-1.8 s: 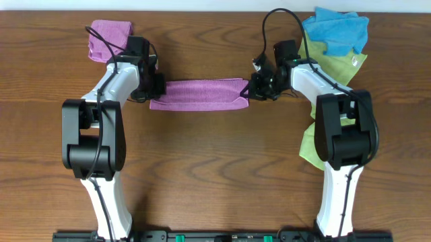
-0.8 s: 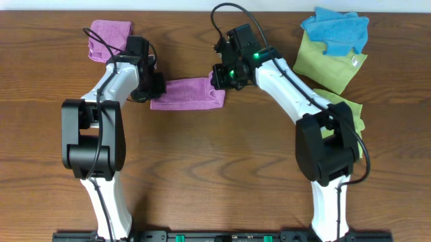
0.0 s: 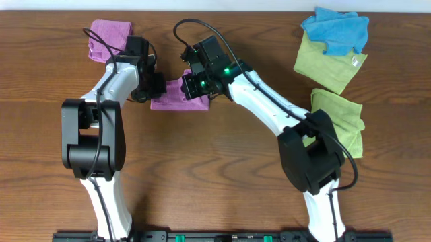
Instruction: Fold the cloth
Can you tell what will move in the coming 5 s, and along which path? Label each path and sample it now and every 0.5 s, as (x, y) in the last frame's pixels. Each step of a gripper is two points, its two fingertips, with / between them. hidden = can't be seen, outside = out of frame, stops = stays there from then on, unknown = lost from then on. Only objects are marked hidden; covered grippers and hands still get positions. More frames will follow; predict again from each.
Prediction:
purple cloth: (182, 93) (180, 93) (171, 93) (162, 94) (167, 92) (176, 90) (184, 89) (191, 88) (191, 88) (191, 87) (186, 82)
robot's left gripper: (159, 94)/(160, 94) (147, 77)/(148, 77) (78, 73)/(79, 72) (79, 72)/(79, 72) (79, 72)/(79, 72) (79, 72)/(79, 72) (79, 72)/(79, 72) (139, 76)/(140, 75) (156, 92)/(156, 92) stops
robot's right gripper: (182, 89)/(182, 89) (181, 89)/(181, 89) (169, 92)/(169, 92) (159, 91)/(159, 91) (177, 100)/(177, 100) (210, 82)/(210, 82) (225, 78)/(225, 78) (228, 78)/(228, 78) (228, 78)/(228, 78) (228, 77)/(228, 77) (198, 66)/(198, 66)

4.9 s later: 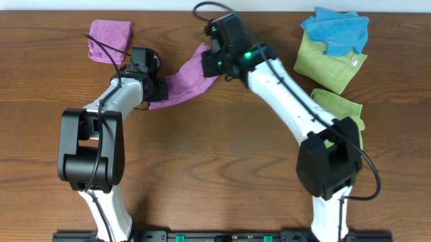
purple cloth: (187, 81) (185, 86) (188, 87) (190, 87) (189, 90) (184, 91) (176, 92) (170, 92) (169, 90) stops
robot's left gripper: (158, 93)/(158, 93) (158, 93)/(159, 93) (158, 93)/(159, 93) (161, 94)/(162, 94) (168, 94)/(169, 94) (149, 74)/(149, 74) (95, 68)/(96, 67) (86, 70)/(87, 70) stops
robot's right gripper: (206, 62)/(206, 62) (193, 75)/(193, 75) (223, 71)/(223, 71) (229, 76)/(229, 76) (219, 80)/(219, 80) (218, 79)/(218, 79) (183, 84)/(183, 84) (163, 98)/(163, 98) (151, 96)/(151, 96) (150, 95)/(150, 95) (138, 96)/(162, 80)

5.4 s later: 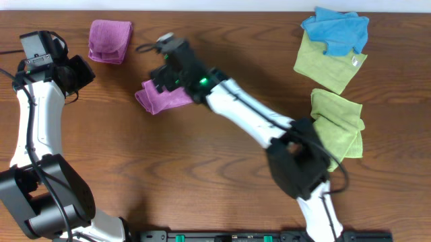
robot's left gripper: (82, 76)/(88, 73) (106, 94)/(125, 80) (136, 92)/(156, 81) (136, 97)/(156, 86) (139, 93)/(157, 81) (143, 91)/(160, 79) (148, 93)/(165, 80) (150, 95)/(167, 82) (153, 96)/(170, 82) stops
robot's right gripper: (153, 73)/(182, 58) (220, 53)/(256, 43) (243, 68)/(280, 56) (246, 69)/(283, 57) (243, 71)/(276, 60) (223, 88)/(241, 84) (203, 80)/(203, 80) (195, 84)/(195, 84) (195, 78)/(195, 78) (187, 84)/(187, 84) (185, 85)/(185, 85)

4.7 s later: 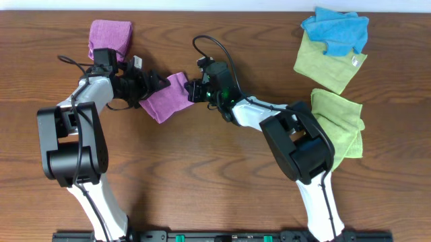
purple cloth: (168, 97) (168, 97) (170, 98) (173, 99) (173, 97) (175, 96) (164, 81) (143, 57) (122, 33) (103, 26) (103, 26)
robot's left gripper: (155, 96)/(169, 84) (154, 99)/(170, 85) (136, 109)/(151, 93) (149, 115)/(166, 103) (148, 110)/(170, 101) (156, 104)/(173, 94) (168, 102)/(169, 102) (154, 62)/(154, 62) (117, 25)/(118, 25) (90, 29)/(91, 29) (100, 16)/(100, 15)
robot's right gripper: (185, 85)/(185, 85) (186, 84)/(186, 84) (188, 83)/(188, 83) (194, 79)/(194, 79) (193, 80)/(193, 80) (194, 79)/(194, 79) (197, 78)/(197, 78) (203, 76)/(203, 76) (249, 60)/(270, 59) (273, 64)/(311, 61) (269, 65)/(307, 61)

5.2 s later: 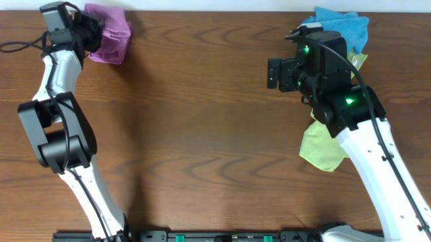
purple cloth: (108, 25) (115, 34) (114, 35) (112, 37) stops
robot's left gripper: (102, 23)/(102, 22) (111, 39)/(111, 38) (99, 54)/(99, 27) (78, 67)/(81, 40) (40, 53)/(66, 31) (69, 52)/(99, 35) (75, 52)/(104, 35) (61, 55)/(93, 39) (32, 46)/(82, 45) (61, 105)/(109, 108) (85, 116)/(129, 124)
robot's right gripper: (269, 63)/(308, 59) (265, 63)/(304, 58) (261, 61)/(299, 56) (258, 62)/(296, 56) (282, 78)/(324, 73) (293, 85)/(338, 79) stops

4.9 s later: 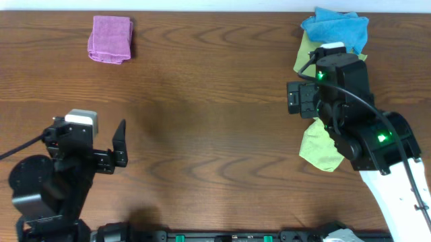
robot's left gripper: (79, 113)/(124, 120) (85, 124)/(126, 126) (79, 136)/(118, 130) (85, 142)/(121, 135) stops
robot's right gripper: (294, 85)/(338, 79) (294, 85)/(338, 79) (294, 85)/(338, 79) (294, 85)/(338, 79) (294, 85)/(338, 79) (294, 85)/(338, 79) (301, 90)/(347, 84) (361, 108)/(416, 116) (313, 132)/(354, 134) (305, 139)/(342, 139) (309, 138)/(346, 140)

